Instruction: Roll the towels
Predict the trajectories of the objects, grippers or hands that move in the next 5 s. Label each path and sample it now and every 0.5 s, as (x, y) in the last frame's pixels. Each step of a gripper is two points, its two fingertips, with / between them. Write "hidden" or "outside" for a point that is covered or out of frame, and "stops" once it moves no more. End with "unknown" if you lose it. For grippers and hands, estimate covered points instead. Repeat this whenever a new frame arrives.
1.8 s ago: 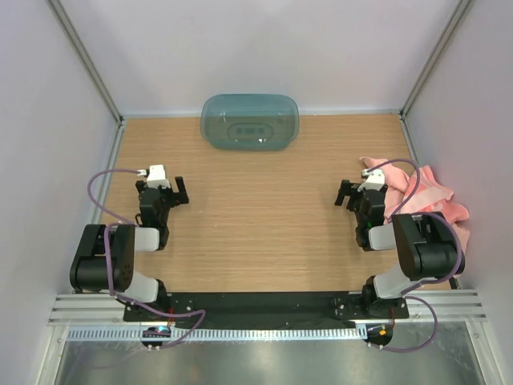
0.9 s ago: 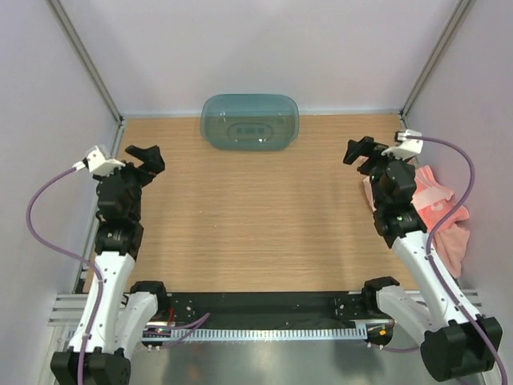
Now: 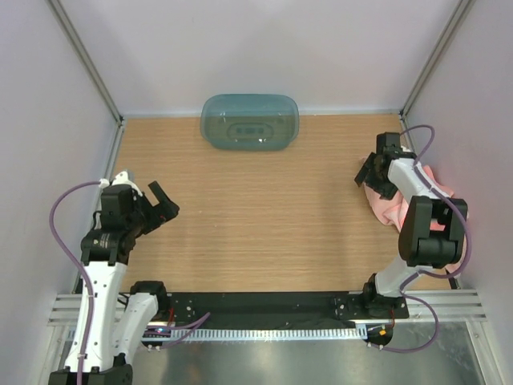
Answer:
large pale pink towel: (418, 206) (418, 206) (337, 142) (288, 166) (281, 210) (283, 213) (285, 212) (284, 212) (282, 212) (282, 212) (287, 210)
small coral towel: (433, 205) (433, 205) (389, 180) (365, 168) (360, 167) (359, 168) (358, 167) (346, 149) (336, 133) (336, 133) (341, 132)
robot's left gripper: (152, 221)/(177, 207) (152, 221)/(177, 207) (151, 220)/(176, 206) (151, 220)/(175, 207) (172, 218)/(196, 206) (224, 225)/(251, 221) (245, 225)/(268, 223) (254, 230)/(255, 230) (226, 227)/(244, 227) (234, 234)/(255, 234) (241, 247)/(259, 248)
robot's right gripper: (361, 186)/(381, 197) (367, 194)/(367, 194) (345, 92)/(345, 92) (292, 165)/(293, 165) (271, 180)/(296, 179) (321, 172)/(347, 178) (332, 188)/(346, 190) (344, 142)/(344, 142) (337, 136)/(355, 150) (329, 158)/(340, 165) (347, 153)/(363, 163)

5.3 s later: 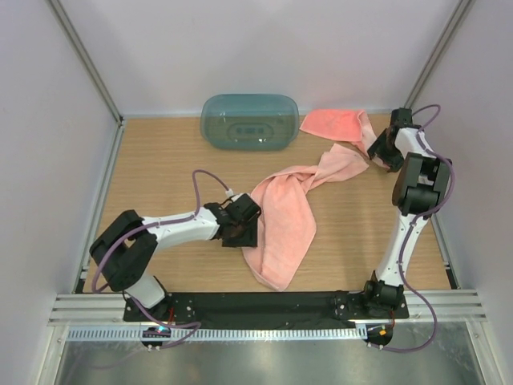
large pale pink towel: (290, 209) (288, 210) (288, 210) (288, 210) (288, 210) (288, 209) (288, 209) (294, 212) (300, 219) (296, 218) (285, 219)
robot's left gripper: (237, 245)/(254, 245) (207, 233)/(229, 232) (199, 231)/(222, 232) (198, 232)/(221, 233) (197, 232)/(220, 233) (197, 232)/(220, 233) (195, 231)/(219, 232) (207, 229)/(230, 229) (229, 221)/(251, 220) (247, 212)/(247, 212) (202, 197)/(202, 197)
robot's right gripper: (371, 159)/(387, 171) (312, 143)/(332, 148) (321, 145)/(340, 149) (330, 150)/(330, 150) (326, 148)/(341, 152) (335, 150)/(336, 150) (343, 135)/(344, 135) (359, 171)/(359, 171) (356, 181)/(356, 181) (357, 178)/(357, 178) (380, 176)/(380, 176)

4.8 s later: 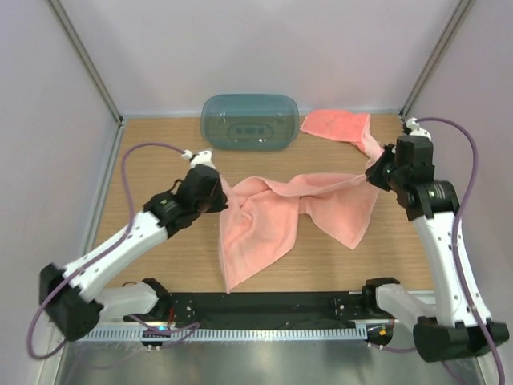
large pale pink towel: (288, 217) (279, 224) (265, 222) (272, 213) (282, 209) (282, 209) (278, 209) (271, 209) stops
robot's left gripper: (225, 198)/(226, 198) (171, 201)/(172, 201) (166, 189)/(172, 188) (149, 194)/(163, 189) (161, 200)/(177, 194) (187, 220)/(199, 211) (183, 228)/(194, 219) (162, 223)/(177, 209) (169, 256)/(180, 238) (157, 259)/(166, 243) (156, 254)/(162, 244)
robot's right gripper: (369, 171)/(369, 171) (383, 167)/(383, 167) (345, 162)/(345, 162) (359, 158)/(359, 158) (358, 162)/(380, 177) (341, 203)/(363, 218) (323, 207)/(345, 219) (321, 209)/(344, 220) (338, 195)/(365, 206) (335, 196)/(361, 207) (334, 198)/(360, 208)

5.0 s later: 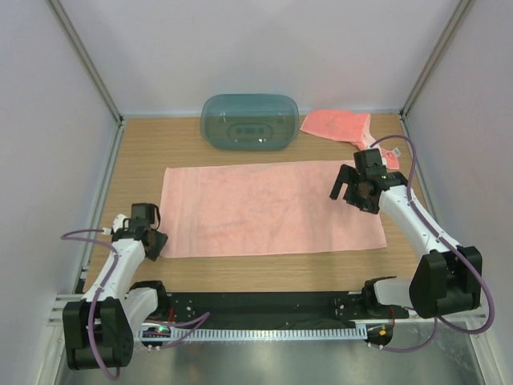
large pale pink towel: (272, 209) (274, 207) (274, 207) (273, 206) (273, 206) (271, 205) (267, 205) (264, 201) (262, 199) (259, 195) (259, 194)
robot's left gripper: (157, 252)/(161, 244) (161, 222)/(161, 222) (165, 216)/(165, 216) (165, 216)/(165, 216) (165, 216)/(165, 216) (161, 215)/(161, 215) (150, 212)/(150, 212) (151, 212)/(151, 212) (151, 205)/(151, 205) (147, 195)/(148, 195) (148, 190)/(148, 189)
robot's right gripper: (334, 198)/(360, 208) (348, 203)/(370, 221) (376, 227)/(387, 253) (377, 238)/(380, 245) (377, 238)/(377, 238) (379, 218)/(379, 218) (385, 204)/(386, 205) (387, 195)/(387, 195) (372, 165)/(372, 165) (359, 159)/(359, 159) (356, 155)/(356, 155)

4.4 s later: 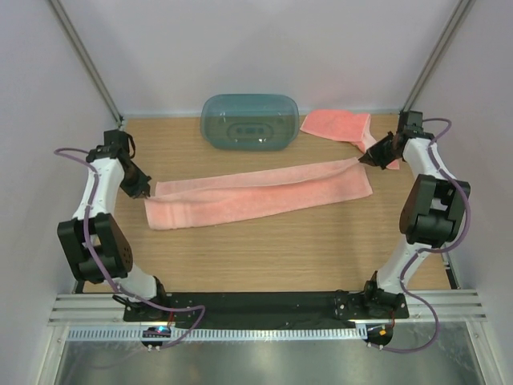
robot's left gripper: (147, 196)/(147, 196) (148, 190)/(148, 190) (147, 193)/(154, 187) (176, 199)/(189, 193) (210, 214)/(219, 210) (205, 219)/(213, 215) (192, 218)/(199, 215) (174, 223)/(180, 220) (172, 224)/(178, 220) stops
robot's right gripper: (361, 160)/(361, 161) (358, 154)/(358, 154) (346, 149)/(357, 165) (294, 166)/(299, 169) (259, 212)/(259, 212) (270, 207)/(270, 207) (295, 211)/(295, 211) (333, 208)/(333, 208) (347, 191)/(347, 191) (335, 199)/(335, 199) (362, 205)/(362, 205)

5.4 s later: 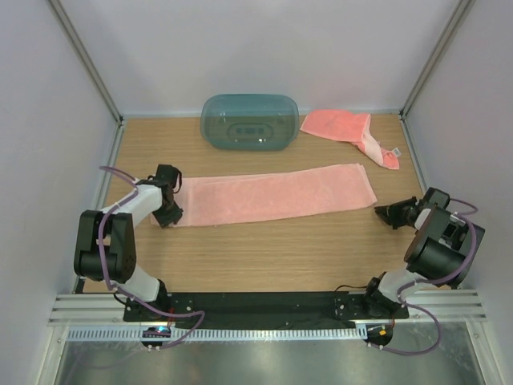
large pale pink towel: (264, 197) (262, 197) (262, 197) (262, 197) (277, 198) (283, 200) (266, 199) (259, 199) (243, 198) (233, 202) (232, 202)
robot's left gripper: (168, 226)/(174, 222) (161, 219)/(175, 208) (147, 195)/(166, 185) (144, 200)/(162, 192) (143, 201)/(162, 192) (144, 201)/(162, 193) (115, 199)/(136, 185) (102, 203)/(123, 184) (102, 203)/(123, 185) (102, 203)/(123, 185) (120, 195)/(141, 180)
robot's right gripper: (377, 208)/(378, 211) (390, 197)/(394, 216) (364, 199)/(371, 218) (367, 198)/(372, 210) (372, 205)/(372, 206) (389, 186)/(390, 187) (331, 157)/(333, 158) (278, 164)/(280, 164) (227, 168)/(228, 169) (189, 222)/(197, 221) (182, 209)/(204, 206)

